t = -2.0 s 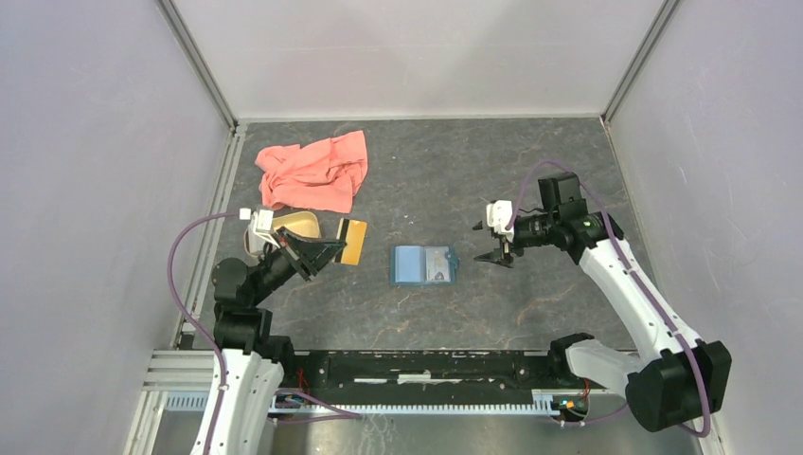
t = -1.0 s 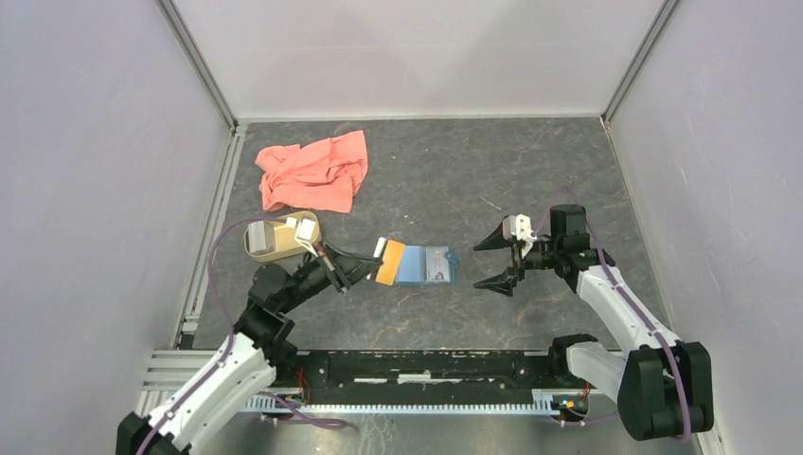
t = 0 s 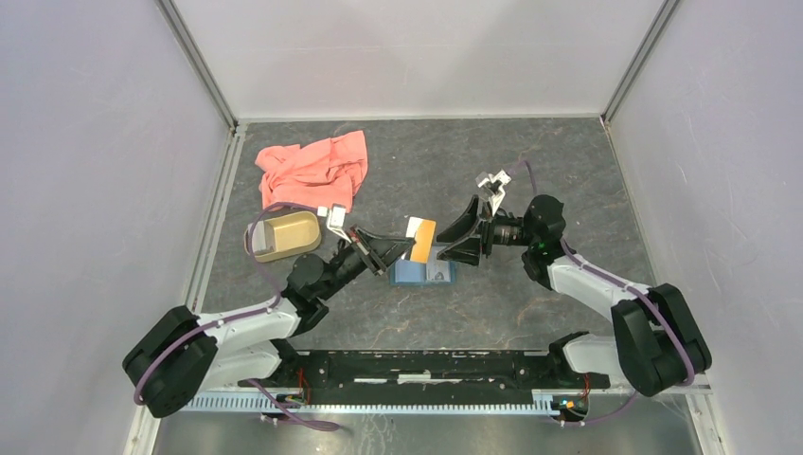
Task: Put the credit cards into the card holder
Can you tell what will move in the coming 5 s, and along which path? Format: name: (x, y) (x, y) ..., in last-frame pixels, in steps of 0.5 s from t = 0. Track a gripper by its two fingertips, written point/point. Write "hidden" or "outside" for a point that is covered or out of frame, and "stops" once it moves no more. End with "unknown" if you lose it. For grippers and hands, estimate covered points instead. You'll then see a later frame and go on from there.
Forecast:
orange credit card with black stripe: (419, 240) (425, 238) (434, 253) (436, 261) (434, 261) (434, 260) (431, 263) (430, 264) stops
robot's left gripper: (413, 238)/(413, 238) (418, 236)/(418, 236) (390, 233)/(407, 241) (373, 266)/(399, 270) (374, 266)/(394, 267) (383, 266)/(397, 266) (387, 267)/(394, 268) stops
robot's right gripper: (437, 254)/(436, 237) (428, 246)/(427, 244) (437, 258)/(437, 258) (442, 271)/(442, 271) (438, 263)/(438, 263) (438, 267)/(438, 267) (435, 268)/(435, 268) (433, 270)/(433, 270) stops

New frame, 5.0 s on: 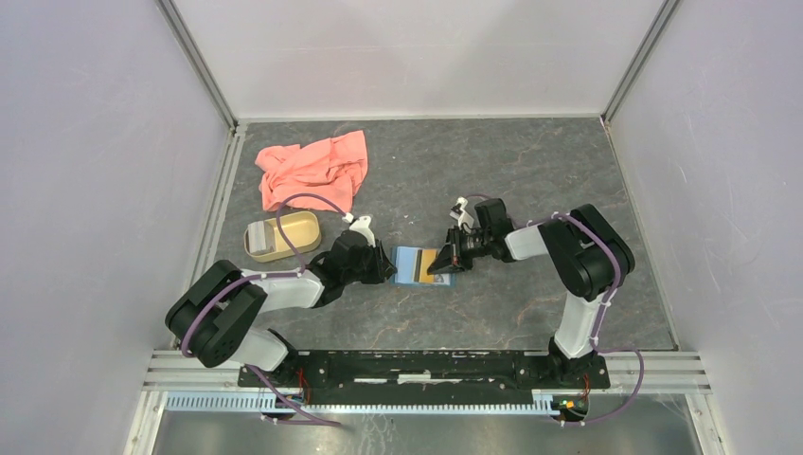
blue card holder: (424, 266) (424, 266) (427, 264) (429, 261) (431, 258) (434, 256) (435, 258) (435, 258) (435, 262) stops
robot's left gripper: (392, 270)/(395, 270) (392, 270)/(396, 270) (390, 271)/(395, 271) (389, 268)/(394, 268) (388, 269)/(393, 269) (388, 276)/(393, 275) (391, 273)/(396, 273) (394, 279)/(398, 279) (408, 286)/(411, 286) (409, 278)/(413, 277) (388, 247)/(396, 246)
robot's right gripper: (429, 271)/(429, 271) (422, 268)/(427, 270) (421, 265)/(431, 264) (421, 268)/(433, 259) (422, 273)/(434, 256) (429, 279)/(440, 252) (431, 268)/(439, 243) (440, 245)/(440, 245) (437, 256)/(437, 256) (433, 264)/(433, 264) (445, 247)/(446, 238)

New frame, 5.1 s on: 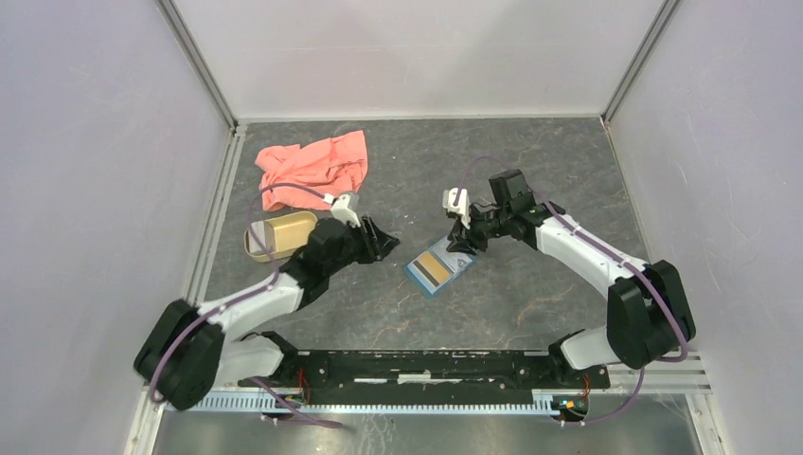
robot's left gripper: (387, 242)/(398, 241) (403, 276)/(413, 274) (416, 276)/(425, 273) (419, 275)/(427, 271) (413, 270)/(423, 267) (399, 260)/(410, 258) (404, 269)/(414, 268) (406, 273)/(416, 272) stops
robot's right gripper: (447, 249)/(448, 239) (460, 281)/(457, 269) (465, 253)/(466, 241) (471, 258)/(473, 248) (463, 273)/(462, 263) (460, 260)/(460, 247) (438, 262)/(438, 261) (434, 269)/(435, 267) stops

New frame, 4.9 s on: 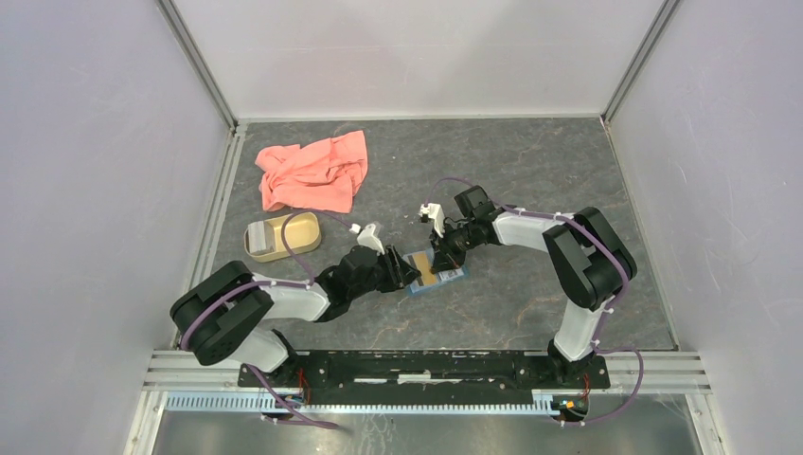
orange credit card with black stripe: (423, 269) (423, 269) (423, 269) (423, 269) (424, 268) (428, 266) (435, 265) (442, 264) stops
robot's left gripper: (410, 274)/(419, 272) (409, 271)/(418, 268) (413, 271)/(420, 269) (403, 258)/(411, 255) (401, 253)/(409, 250) (408, 254)/(415, 251) (422, 253)/(427, 250) (440, 253)/(445, 250) (438, 253)/(443, 251) (358, 208)/(384, 210) (270, 205)/(305, 200)
robot's right gripper: (431, 270)/(432, 269) (432, 270)/(432, 269) (432, 271)/(432, 269) (432, 270)/(432, 269) (432, 270)/(432, 269) (431, 270)/(432, 269) (434, 263)/(435, 258) (450, 251)/(452, 245) (457, 244)/(459, 238) (462, 237)/(471, 199) (450, 239)/(454, 204)

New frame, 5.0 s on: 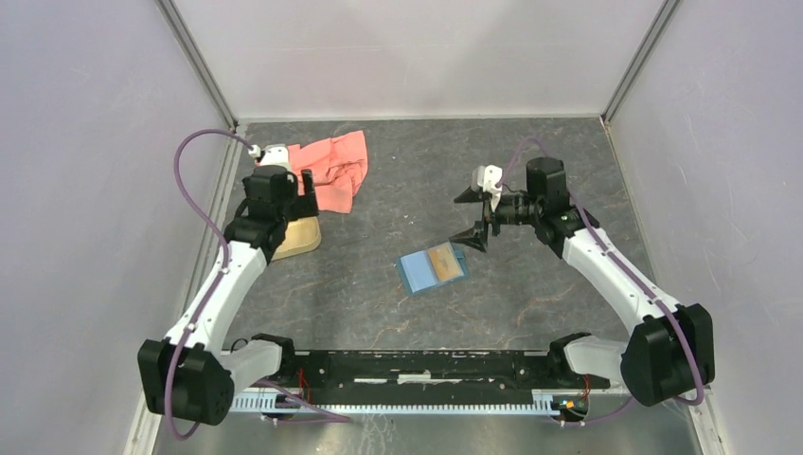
robot's left gripper: (272, 204)/(307, 199) (254, 221)/(288, 217) (247, 224)/(281, 219) (254, 224)/(287, 220) (252, 226)/(285, 221) (251, 225)/(285, 221) (245, 227)/(280, 222) (246, 242)/(276, 237) stops
robot's right gripper: (450, 237)/(454, 201) (451, 252)/(454, 219) (462, 248)/(468, 217) (463, 242)/(466, 208) (465, 249)/(468, 216) (466, 249)/(469, 215) (458, 256)/(459, 222) (456, 263)/(456, 229) (454, 268)/(453, 234) stops

